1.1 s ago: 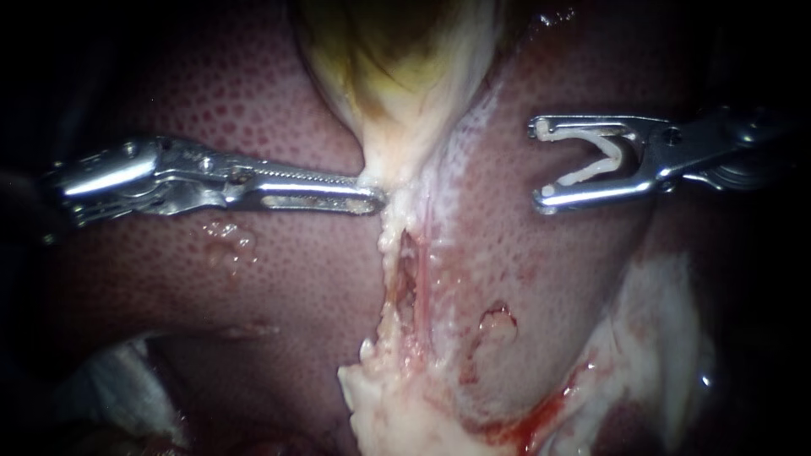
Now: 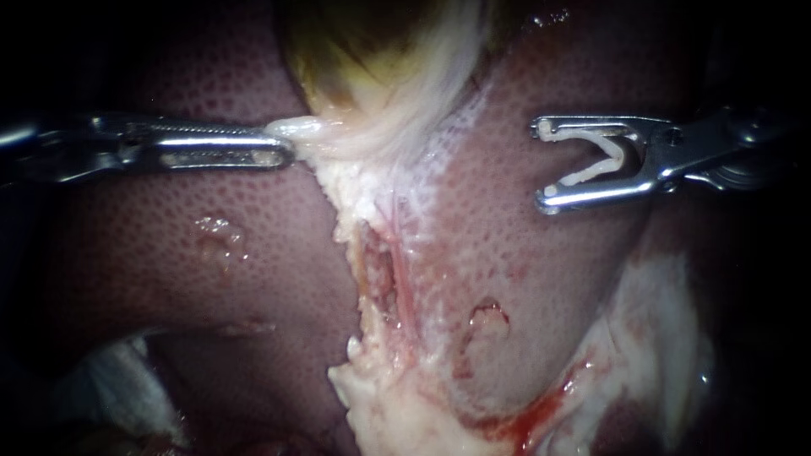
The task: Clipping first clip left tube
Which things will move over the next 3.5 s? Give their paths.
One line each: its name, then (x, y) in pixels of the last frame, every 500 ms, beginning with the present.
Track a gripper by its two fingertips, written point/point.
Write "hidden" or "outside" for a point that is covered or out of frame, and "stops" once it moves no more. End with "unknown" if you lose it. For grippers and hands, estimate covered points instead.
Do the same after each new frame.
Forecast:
white surgical clip: (583, 161) (566, 172) (511, 211) (417, 285) (386, 305) (367, 320) (354, 325) (348, 322)
left gripper: (289, 136)/(294, 153) (275, 134)/(280, 152) stops
right gripper: (533, 127)/(537, 201) (517, 139)/(521, 213) (464, 181)/(468, 252) (378, 260)/(378, 322) (352, 284)/(346, 342) (328, 302)/(329, 358) (315, 313)/(316, 351) (310, 319)/(309, 334)

